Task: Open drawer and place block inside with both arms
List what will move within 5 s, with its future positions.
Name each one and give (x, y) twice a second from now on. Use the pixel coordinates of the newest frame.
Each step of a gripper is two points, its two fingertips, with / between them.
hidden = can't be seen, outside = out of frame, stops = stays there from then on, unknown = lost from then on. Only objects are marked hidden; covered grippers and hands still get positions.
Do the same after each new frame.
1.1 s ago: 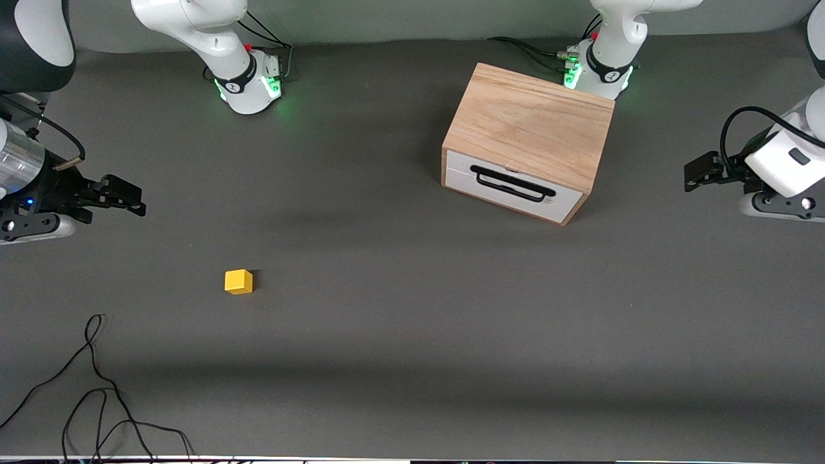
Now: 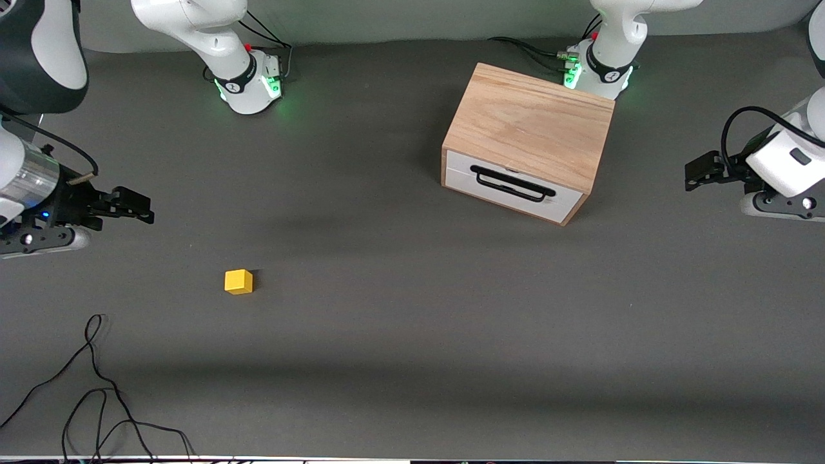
robot's left gripper: (689, 186)/(744, 190) (678, 185)/(731, 188) (604, 178)/(653, 166) (526, 170)/(562, 140) (480, 171)/(504, 134) (489, 187)/(510, 151) (493, 208)/(512, 175) (497, 218)/(514, 185) (495, 221)/(511, 188) (493, 224)/(510, 192) (488, 237)/(505, 205)
robot's right gripper: (104, 226)/(151, 220) (130, 239)/(173, 234) (151, 250)/(192, 245) (165, 257)/(204, 252) (192, 278)/(227, 273) (213, 284)/(247, 280) (219, 284)/(252, 281) (225, 285)/(249, 282) stops

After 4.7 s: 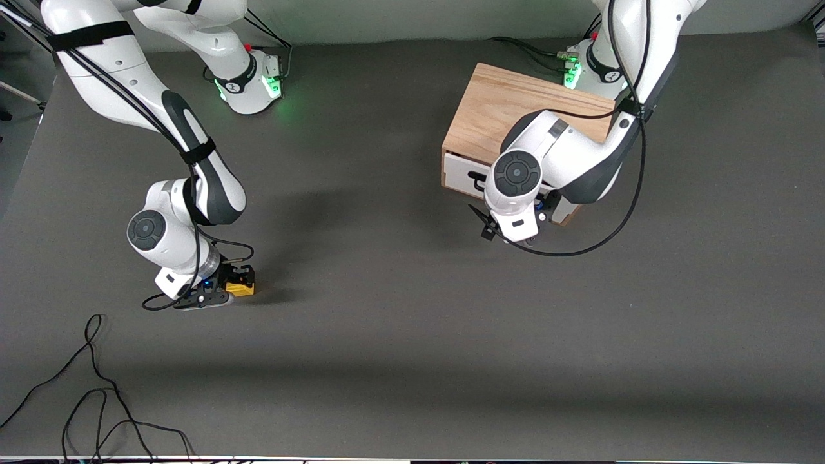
yellow block: (240, 282) (237, 271) (260, 257) (293, 241) (340, 218) (402, 188) (450, 188) (486, 199) (486, 205) stops
white-fronted wooden drawer: (521, 161) (516, 174) (511, 189) (506, 203) stops
robot's left gripper: (491, 228)/(508, 196) (486, 244)/(503, 212) (481, 262)/(498, 229) (476, 280)/(493, 247) (472, 298)/(489, 265) (541, 330)/(562, 294) (652, 301)/(686, 275) (728, 244)/(777, 236) (746, 217)/(801, 218) (736, 200)/(795, 202) (724, 194)/(782, 198)
robot's right gripper: (230, 287)/(249, 285) (225, 278)/(247, 276) (249, 261)/(273, 261) (278, 241)/(303, 242) (335, 214)/(360, 218) (389, 185)/(414, 190) (462, 188)/(485, 191) (471, 199)/(493, 202) (471, 199)/(493, 202) (471, 192)/(509, 197) (434, 180)/(478, 187)

